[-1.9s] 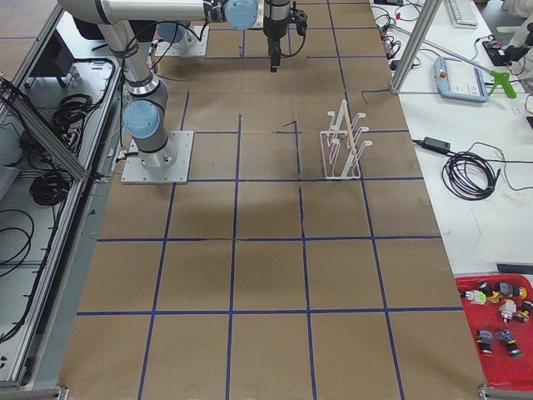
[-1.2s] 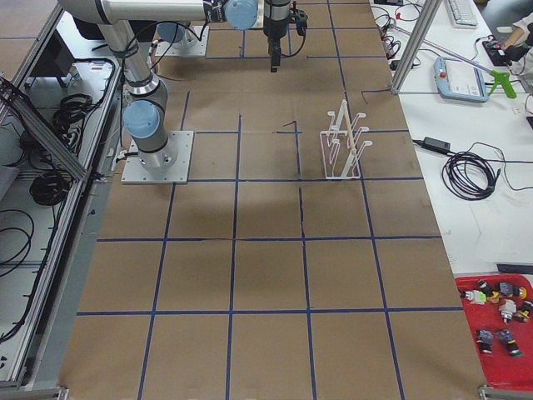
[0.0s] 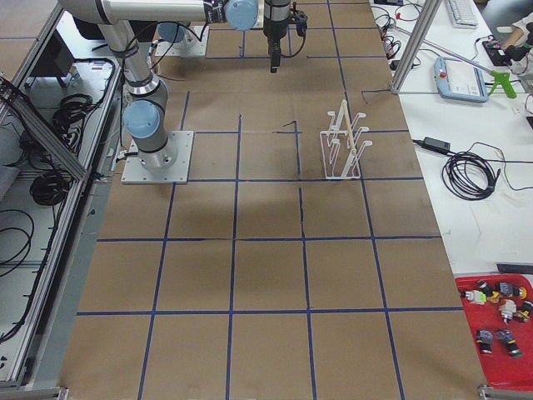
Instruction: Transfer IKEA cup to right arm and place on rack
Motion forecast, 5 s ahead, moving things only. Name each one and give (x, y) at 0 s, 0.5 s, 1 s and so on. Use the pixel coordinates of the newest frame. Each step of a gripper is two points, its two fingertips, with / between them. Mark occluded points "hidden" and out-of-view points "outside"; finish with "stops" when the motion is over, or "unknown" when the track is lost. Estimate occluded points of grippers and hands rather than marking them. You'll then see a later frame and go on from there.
robot's left gripper: outside outside outside outside (280, 3)/(281, 11) (280, 8)/(280, 17) (278, 10)/(278, 18) (278, 14)/(278, 17) (280, 11)/(280, 11) outside outside

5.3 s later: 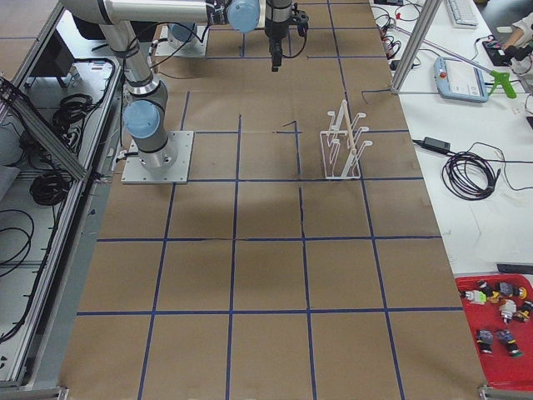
white cup: hidden (344, 1) (343, 6) (341, 16) (339, 21) (336, 26) (334, 30) (330, 34) (328, 36) stops
robot's left gripper: outside outside (336, 7)/(336, 8) (335, 20)/(334, 20) (333, 28)/(333, 28) (329, 32)/(329, 32) (326, 31)/(326, 31) (322, 34)/(321, 34) (321, 35)/(320, 35) stops
robot's right gripper: (273, 53)/(275, 71) (278, 50)/(279, 68) (299, 29)/(298, 50) (314, 13)/(312, 38) (322, 11)/(316, 37) (325, 19)/(316, 43) (327, 31)/(316, 52) (331, 33)/(320, 54) (336, 31)/(325, 50) (340, 35)/(328, 52) (340, 36)/(328, 54)

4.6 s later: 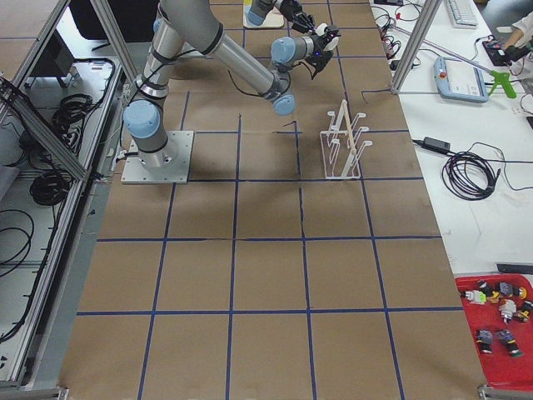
white cup: (327, 37) (327, 37) (327, 37) (327, 37) (327, 37) (327, 37) (327, 37) (330, 38) (337, 40) (343, 42) (350, 54)
robot's left gripper: (319, 37)/(319, 37) (319, 37)/(319, 37) (319, 37)/(319, 37) (319, 37)/(319, 37) (319, 37)/(319, 37) (319, 37)/(319, 37) (322, 34)/(317, 36) (321, 24)/(311, 28) (312, 7)/(304, 10) (315, 5)/(313, 8) (317, 5)/(320, 9)
robot's right gripper: (340, 36)/(328, 53) (340, 36)/(328, 53) (339, 34)/(327, 51) (338, 33)/(326, 50) (337, 32)/(326, 48) (336, 33)/(328, 46) (336, 32)/(328, 46) (337, 32)/(328, 46) (342, 34)/(333, 47) (352, 33)/(344, 48) (363, 46)/(359, 65)

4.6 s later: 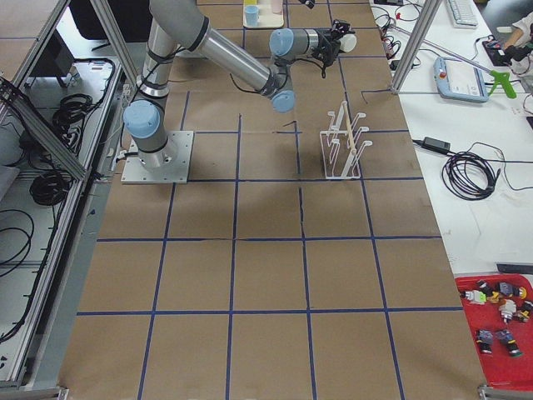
white cup: (344, 42) (351, 57) (359, 71) (365, 85) (366, 97) (367, 104) (366, 106) (366, 108) (361, 118) (360, 123) (360, 125)
robot's left gripper: (316, 5)/(315, 8) (317, 4)/(321, 8) outside outside outside outside outside outside outside (264, 1)/(260, 10) (259, 9)/(257, 17)
robot's right gripper: (354, 34)/(347, 50) (364, 49)/(360, 69) (370, 61)/(370, 79) (372, 76)/(373, 92) (373, 92)/(375, 106) (376, 95)/(378, 110) (375, 98)/(377, 112) (373, 100)/(375, 115) (372, 99)/(373, 116) (372, 95)/(374, 115) (374, 73)/(378, 93)

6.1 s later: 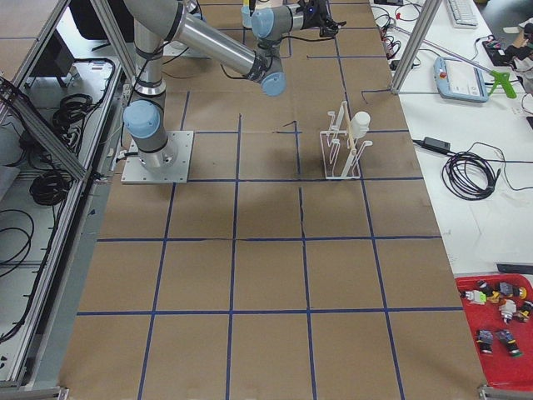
light blue cup: (249, 16) (249, 16) (249, 16) (249, 14) (250, 9) (250, 6) hidden hidden hidden (334, 7) (332, 14)
robot's left gripper: (255, 9)/(254, 17) (250, 13)/(249, 20) (250, 16)/(249, 21) (250, 19)/(250, 19) (250, 11)/(250, 12) outside outside outside outside (335, 7)/(334, 7) (336, 16)/(336, 16)
robot's right gripper: outside/(345, 23) outside/(332, 23) (333, 9)/(328, 32) (333, 11)/(327, 34) (333, 11)/(327, 34) (333, 10)/(327, 33) (334, 13)/(327, 36) (334, 15)/(327, 37) (331, 12)/(323, 35) (328, 12)/(319, 34) (328, 12)/(318, 34)

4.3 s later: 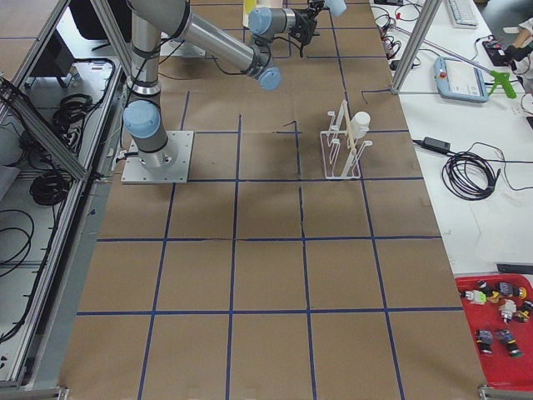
light blue cup: (335, 4) (333, 11) (331, 18) (330, 24) (329, 27) stops
robot's left gripper: outside (338, 13)/(337, 13) (329, 21)/(329, 21) (321, 23)/(320, 23) (319, 24)/(319, 24) stops
robot's right gripper: (329, 11)/(320, 33) (328, 12)/(318, 34) (327, 13)/(318, 35) (328, 18)/(318, 39) (331, 19)/(321, 41) (333, 22)/(322, 43) (336, 21)/(326, 42) (337, 20)/(327, 41) (339, 22)/(329, 43) (339, 25)/(331, 41) (336, 23)/(329, 37)

